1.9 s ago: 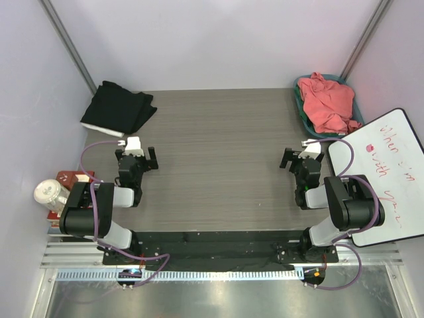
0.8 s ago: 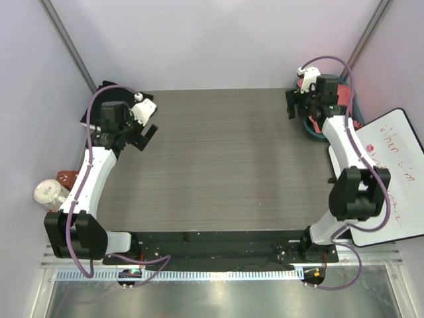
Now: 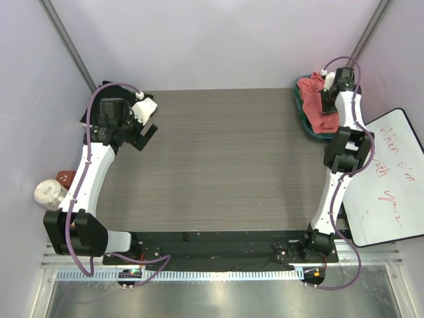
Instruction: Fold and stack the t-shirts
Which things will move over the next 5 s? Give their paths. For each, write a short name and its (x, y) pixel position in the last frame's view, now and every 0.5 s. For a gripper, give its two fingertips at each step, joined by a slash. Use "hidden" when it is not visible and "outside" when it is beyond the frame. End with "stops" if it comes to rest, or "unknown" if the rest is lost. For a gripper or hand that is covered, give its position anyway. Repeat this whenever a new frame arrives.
coral red t-shirt: (327, 104) (305, 91) (280, 75) (249, 114) (232, 157) (231, 158) (231, 158) (228, 155) (208, 150) (209, 151) (222, 128)
robot's left gripper: (127, 123)/(146, 139) (131, 121)/(150, 137) (140, 116)/(158, 133) (138, 112)/(158, 127) (150, 115)/(166, 133) (188, 151)/(188, 173) (197, 162)/(196, 182) (191, 165)/(191, 165) (162, 153)/(162, 153) (162, 151)/(162, 151) (157, 108)/(157, 108)
robot's right gripper: (324, 113)/(324, 113) (334, 93)/(334, 93) (323, 13)/(323, 12) (281, 62)/(305, 42) (264, 130)/(275, 110) (256, 178)/(258, 159) (268, 167)/(273, 149) (272, 154)/(279, 135) (267, 164)/(273, 147) (261, 155)/(262, 154) (272, 110)/(272, 110)

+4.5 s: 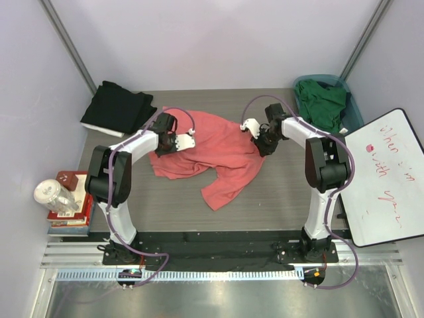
coral red t-shirt: (209, 151) (222, 127) (223, 125) (226, 126) (219, 138) (216, 143) stops
robot's left gripper: (162, 151)/(162, 151) (157, 107)/(157, 107) (147, 77)/(147, 77) (145, 102)/(145, 102) (145, 119)/(146, 132) (144, 107)/(147, 128) (151, 150)/(149, 170) (147, 142)/(148, 160) (142, 147)/(142, 163) (144, 151)/(144, 166) (143, 157)/(143, 159)
robot's right gripper: (261, 155)/(262, 154) (272, 110)/(272, 110) (285, 66)/(285, 66) (285, 78)/(285, 78) (276, 119)/(283, 105) (278, 153)/(283, 138) (271, 187)/(270, 171) (270, 197)/(268, 182) stops

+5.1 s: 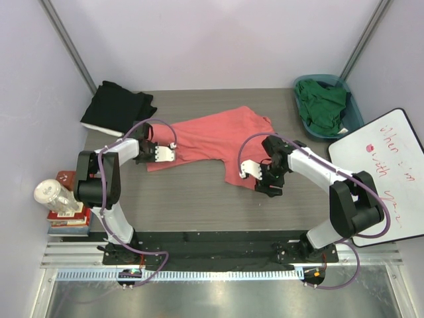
coral red t-shirt: (216, 143) (216, 143) (216, 143) (209, 140) (218, 125) (228, 102) (236, 87) (237, 85) (230, 47) (222, 50) (221, 120)
robot's left gripper: (144, 158)/(144, 158) (145, 159)/(145, 160) (145, 160)/(145, 160) (144, 151)/(144, 151) (134, 74)/(134, 74) (166, 76)/(166, 76) (117, 21)/(117, 21) (118, 10)/(118, 10) outside outside (162, 140)/(162, 140)
robot's right gripper: (270, 196)/(269, 182) (270, 200)/(269, 186) (267, 189)/(267, 188) (268, 173)/(268, 173) (291, 55)/(291, 55) (316, 25)/(316, 25) outside outside outside outside (293, 137)/(293, 137)

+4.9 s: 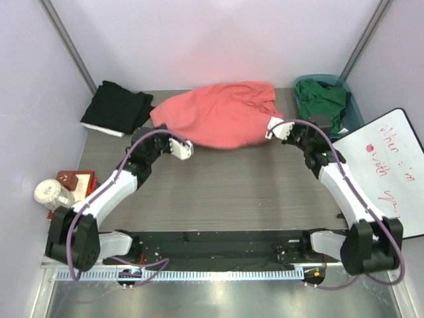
coral red t-shirt: (221, 115) (224, 133) (224, 148) (222, 152) (221, 114) (225, 115) (218, 154) (223, 129) (229, 89) (226, 128) (226, 147)
robot's left gripper: (164, 125)/(164, 125) (159, 173)/(159, 174) (150, 200)/(150, 200) (147, 208)/(147, 208) (154, 80)/(154, 80) (135, 110)/(135, 110) (149, 158)/(149, 159) (167, 57)/(167, 57) (150, 120)/(150, 120) (152, 183)/(152, 183) (145, 187)/(145, 187)
robot's right gripper: (293, 124)/(293, 124) (293, 175)/(293, 175) (302, 198)/(302, 198) (307, 202)/(307, 202) (306, 85)/(306, 85) (335, 70)/(335, 70) (304, 162)/(304, 162) (294, 69)/(294, 69) (312, 110)/(312, 110) (292, 189)/(292, 189) (299, 205)/(299, 205)

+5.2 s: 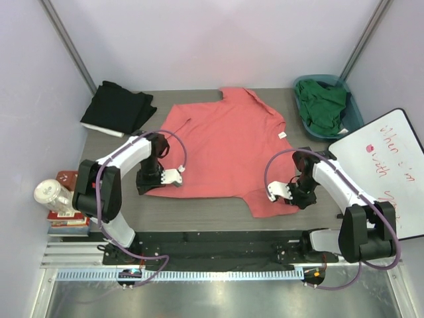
coral red t-shirt: (227, 150) (226, 152) (222, 144) (219, 142) (217, 141) stops
robot's left gripper: (142, 194)/(142, 194) (140, 192)/(140, 192) (143, 178)/(143, 178) (141, 173)/(141, 173) (142, 168)/(142, 169) (142, 165)/(142, 165) (143, 163)/(143, 163) (139, 157)/(140, 168) (138, 161)/(138, 167) (146, 173)/(146, 173) (148, 176)/(148, 176)
robot's right gripper: (301, 208)/(301, 208) (300, 204)/(300, 204) (291, 157)/(291, 157) (287, 138)/(287, 138) (282, 132)/(282, 132) (277, 124)/(277, 124) (274, 122)/(274, 122) (274, 124)/(276, 112) (293, 137)/(296, 127) (290, 150)/(290, 149) (292, 157)/(292, 157)

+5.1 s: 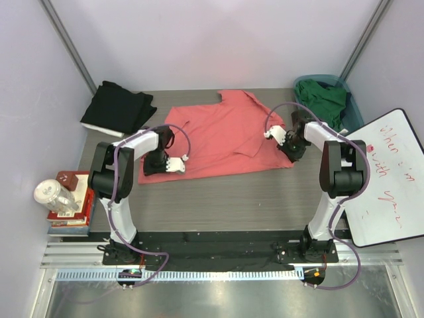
coral red t-shirt: (217, 139) (217, 139) (217, 139) (218, 146) (219, 152) stops
robot's left gripper: (147, 176)/(147, 176) (143, 175)/(143, 175) (144, 175)/(144, 175) (145, 182)/(145, 182) (141, 177)/(141, 182) (141, 159)/(141, 159) (151, 144)/(151, 144) (175, 145)/(175, 151) (182, 123)/(183, 130) (183, 130)/(184, 132) (181, 127)/(181, 127)
robot's right gripper: (292, 161)/(292, 161) (297, 160)/(297, 160) (297, 162)/(297, 162) (297, 174)/(297, 174) (300, 179)/(303, 173) (285, 142)/(287, 135) (265, 158)/(266, 152) (262, 158)/(263, 153) stops

